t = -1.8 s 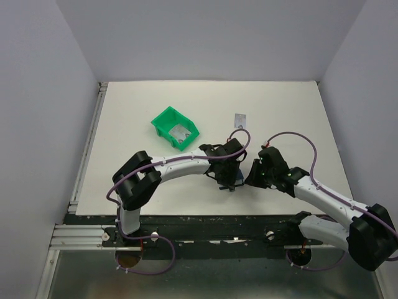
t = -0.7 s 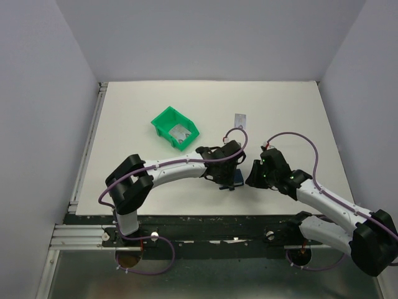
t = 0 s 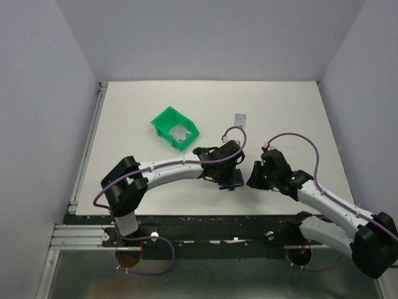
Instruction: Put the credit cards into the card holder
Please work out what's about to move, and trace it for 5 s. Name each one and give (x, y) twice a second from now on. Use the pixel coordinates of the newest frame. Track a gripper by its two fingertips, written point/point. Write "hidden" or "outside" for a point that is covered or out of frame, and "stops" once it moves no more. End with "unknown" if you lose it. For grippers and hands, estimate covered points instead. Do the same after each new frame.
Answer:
dark blue card holder: (229, 179) (229, 179) (229, 179) (229, 179) (229, 179) (229, 179) (232, 180) (238, 182) (241, 184) stops
robot's left gripper: (229, 183)/(232, 183) (228, 179)/(232, 180) (225, 178)/(228, 179) (223, 177)/(227, 179) (214, 169)/(219, 170) (221, 151)/(224, 152) (219, 167)/(219, 167) (227, 178)/(227, 178) (230, 184)/(230, 184) (235, 188)/(235, 188) (233, 190)/(233, 190)
robot's right gripper: (248, 182)/(253, 183) (252, 181)/(256, 182) (254, 181)/(259, 182) (248, 182)/(253, 183) (247, 181)/(251, 183) (248, 186)/(249, 187) (245, 188)/(245, 189) (246, 187)/(246, 188) (250, 187)/(250, 187) (244, 181)/(244, 181) (235, 184)/(236, 184)

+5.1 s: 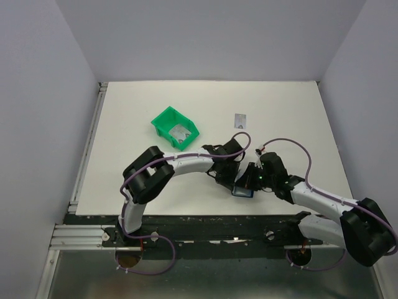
dark blue card holder: (243, 183) (241, 183) (239, 181) (238, 181) (240, 181) (243, 182) (244, 183) (245, 183) (246, 183) (248, 184) (252, 185)
robot's left gripper: (233, 189)/(233, 189) (231, 188)/(231, 188) (226, 173)/(226, 173) (232, 168)/(232, 168) (236, 174)/(236, 174) (241, 180)/(241, 180) (233, 182)/(233, 182) (232, 182)/(232, 182) (231, 182)/(231, 182) (231, 182)/(231, 182) (221, 147)/(221, 147)
robot's right gripper: (235, 184)/(235, 184) (233, 185)/(234, 186) (230, 182)/(236, 184) (228, 181)/(236, 183) (229, 180)/(237, 183) (239, 184)/(247, 186) (242, 183)/(247, 185) (254, 186)/(259, 187) (256, 187)/(260, 188) (252, 187)/(257, 189) (251, 160)/(262, 162)

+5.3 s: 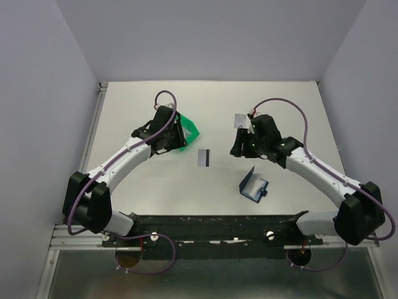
grey card with black stripe: (204, 158) (204, 158) (204, 158) (202, 160) (201, 163) (201, 163) (206, 169) (216, 184) (217, 186) (219, 190) (223, 201)
robot's left gripper: (180, 145)/(187, 143) (176, 157)/(181, 156) (174, 157)/(179, 156) (173, 162)/(178, 160) (173, 165)/(178, 163) (173, 164)/(178, 163) (172, 167)/(177, 166) (172, 168)/(177, 167) (175, 169)/(180, 168) (184, 171)/(189, 170) (186, 172)/(190, 172)
robot's right gripper: (231, 152)/(242, 152) (209, 144)/(213, 144) (204, 148)/(207, 148) (201, 167)/(204, 166) (213, 188)/(217, 187) (192, 155)/(197, 153) (195, 160)/(199, 159) (213, 181)/(217, 180) (211, 168)/(216, 167) (213, 178)/(218, 176) (212, 194)/(217, 192)

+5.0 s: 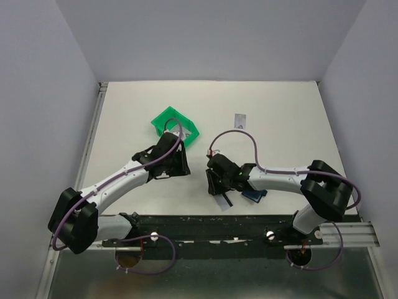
grey card with black stripe: (223, 200) (231, 210) (231, 211) (231, 211) (231, 211) (231, 211) (231, 211) (231, 211) (230, 209) stops
robot's left gripper: (186, 172)/(190, 172) (188, 173)/(193, 173) (198, 174)/(202, 174) (220, 195)/(223, 196) (227, 203)/(229, 204) (220, 209)/(221, 209) stops
robot's right gripper: (211, 193)/(216, 191) (225, 198)/(232, 197) (232, 198)/(243, 198) (238, 213)/(250, 215) (233, 217)/(243, 219) (232, 216)/(241, 219) (232, 216)/(241, 218) (231, 217)/(238, 218) (230, 214)/(237, 215) stops

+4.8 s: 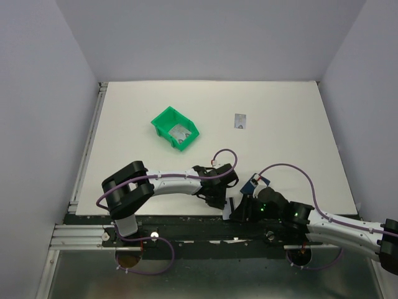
grey card with black stripe: (229, 209) (228, 208) (228, 208) (228, 207) (227, 207) (227, 206) (234, 205) (253, 204) (272, 203) (273, 195) (272, 191)
robot's left gripper: (222, 208)/(223, 208) (222, 208)/(223, 208) (222, 208)/(223, 208) (222, 208)/(223, 208) (222, 207)/(223, 208) (222, 208)/(223, 208) (220, 208)/(222, 208) (224, 194)/(226, 195) (232, 167)/(234, 167) (238, 168)/(240, 168) (237, 171)/(239, 172)
robot's right gripper: (230, 215)/(236, 215) (229, 215)/(235, 215) (227, 214)/(232, 214) (228, 211)/(232, 212) (226, 208)/(230, 209) (226, 208)/(228, 208) (225, 207)/(225, 207) (243, 194)/(243, 194) (275, 204)/(275, 204) (275, 196)/(275, 196) (265, 188)/(265, 188)

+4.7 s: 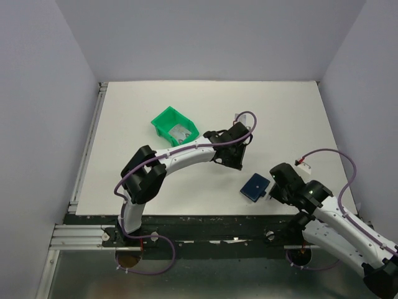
grey card with black stripe: (272, 191) (272, 191) (272, 190) (267, 188) (257, 183) (248, 180) (254, 178) (270, 190) (266, 199) (264, 199) (262, 197)
robot's left gripper: (238, 168)/(240, 168) (236, 174)/(239, 174) (237, 175)/(239, 175) (239, 175)/(241, 176) (238, 183)/(240, 184) (239, 186)/(241, 186) (237, 188)/(239, 188) stops
robot's right gripper: (273, 192)/(273, 192) (264, 188)/(264, 188) (273, 192)/(273, 192) (267, 190)/(267, 190) (256, 185)/(256, 185) (247, 182)/(247, 182) (253, 180)/(253, 180) (270, 192)/(270, 192) (266, 202)/(266, 202) (263, 201)/(263, 201) (262, 199)/(262, 199)

